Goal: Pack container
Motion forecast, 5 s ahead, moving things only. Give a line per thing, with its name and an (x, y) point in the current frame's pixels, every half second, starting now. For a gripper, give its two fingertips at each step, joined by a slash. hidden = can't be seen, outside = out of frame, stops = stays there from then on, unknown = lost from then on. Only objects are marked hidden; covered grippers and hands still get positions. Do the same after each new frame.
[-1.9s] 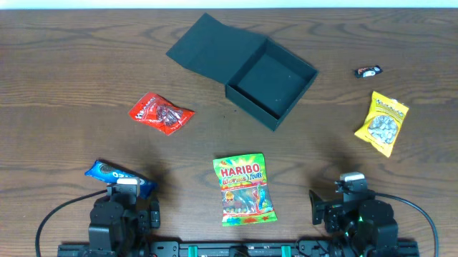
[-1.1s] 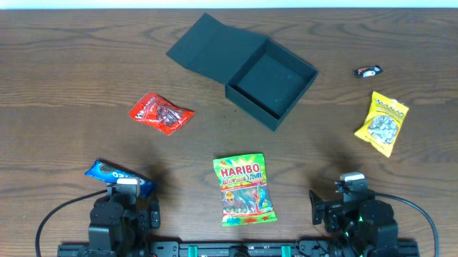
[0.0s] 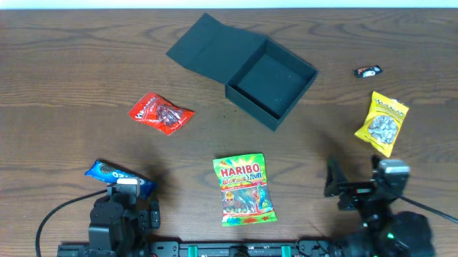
robot's right gripper: (330, 157)/(370, 155) (332, 124)/(377, 128) (341, 105)/(381, 118) (384, 89)/(415, 111) (372, 97)/(403, 114) (378, 98)/(409, 113) (369, 110)/(398, 125) (370, 109)/(399, 124) (365, 115)/(393, 130) (367, 116)/(391, 131) (370, 116)/(390, 129)

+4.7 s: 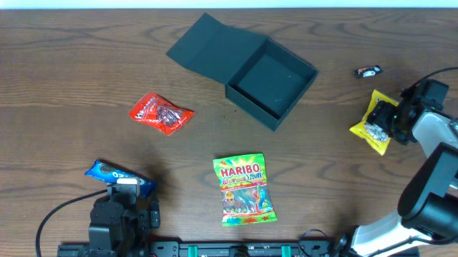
yellow candy bag: (378, 122) (378, 121) (379, 121) (372, 111) (359, 95) (346, 79) (310, 51) (290, 61) (281, 56) (278, 62) (276, 66)
robot's right gripper: (370, 116)/(390, 129) (371, 117)/(388, 128) (377, 120)/(385, 125) (383, 119)/(383, 119) (376, 117)/(376, 117) (347, 81)/(347, 81) (316, 53)/(316, 53) (296, 63)/(296, 63) (288, 57)/(288, 57) (284, 62)/(284, 62) (283, 66)/(283, 66)

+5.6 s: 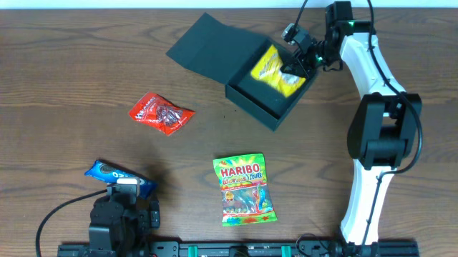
yellow candy bag: (278, 71) (279, 74) (279, 75) (279, 75) (279, 76) (283, 86) (286, 90) (286, 90) (286, 90) (286, 90) (284, 94)
dark green box with open lid: (243, 70) (245, 69) (245, 69) (245, 69) (245, 70) (251, 76) (254, 79) stops
robot's right gripper: (283, 69)/(286, 66) (278, 70)/(296, 55) (312, 62)/(343, 57) (304, 70)/(334, 73) (308, 85)/(338, 94) (308, 107)/(339, 117) (288, 108)/(320, 114) (329, 75)/(363, 82) (340, 70)/(372, 79) (330, 78)/(362, 86) (323, 91)/(355, 98)

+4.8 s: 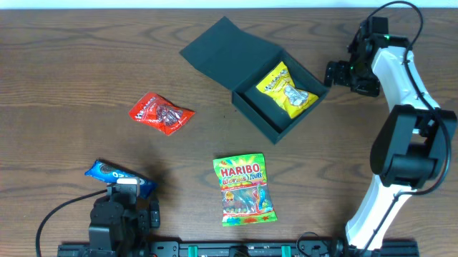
yellow candy bag: (286, 90) (280, 101) (271, 106) (264, 109) (264, 109) (264, 109) (264, 109) (274, 106) (285, 107) stops
dark green box with open lid: (254, 79) (252, 84) (247, 86) (243, 86) (243, 86) (243, 86) (243, 86) (255, 84) (271, 82) stops
robot's right gripper: (326, 85)/(358, 92) (321, 105)/(354, 112) (302, 112)/(333, 118) (297, 90)/(329, 91) (274, 79)/(300, 63) (274, 79)/(300, 64) (273, 74)/(300, 61) (287, 73)/(318, 68) (306, 85)/(339, 89) (301, 61)/(335, 66) (304, 80)/(345, 81)

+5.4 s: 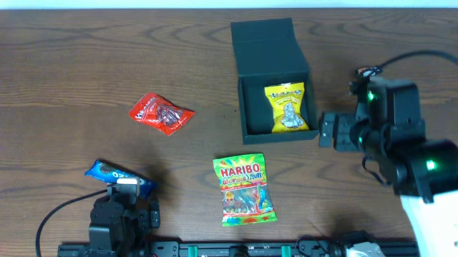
robot's left gripper: (118, 194)/(154, 195) (118, 193)/(154, 194) (109, 171)/(149, 172) (117, 167)/(153, 164) (124, 132)/(161, 123) (157, 123)/(186, 107) (154, 109)/(175, 81) (159, 122)/(178, 97) (158, 126)/(177, 102) (158, 124)/(172, 106) (160, 119)/(165, 113)
robot's right gripper: (321, 121)/(364, 122) (323, 129)/(367, 129) (323, 129)/(367, 129) (323, 128)/(367, 130) (323, 130)/(366, 131) (323, 131)/(366, 133) (323, 131)/(366, 133) (323, 132)/(366, 134) stops

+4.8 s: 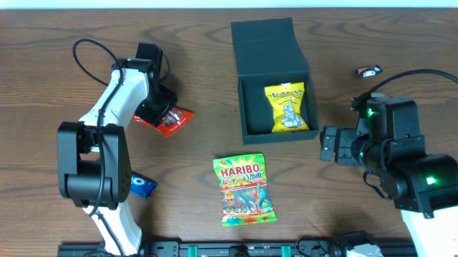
red candy bag: (161, 115) (159, 119) (174, 106) (215, 98) (257, 107) (262, 107) (261, 107) (265, 110) stops
robot's left gripper: (158, 122)/(167, 110) (161, 116)/(162, 116) (167, 103)/(167, 102) (214, 93)/(214, 93) (260, 97)/(260, 97) (263, 103)/(263, 103) (264, 101)/(264, 101) (269, 107)/(269, 107) (235, 108)/(271, 104) (219, 147)/(259, 151) (209, 170)/(248, 172)

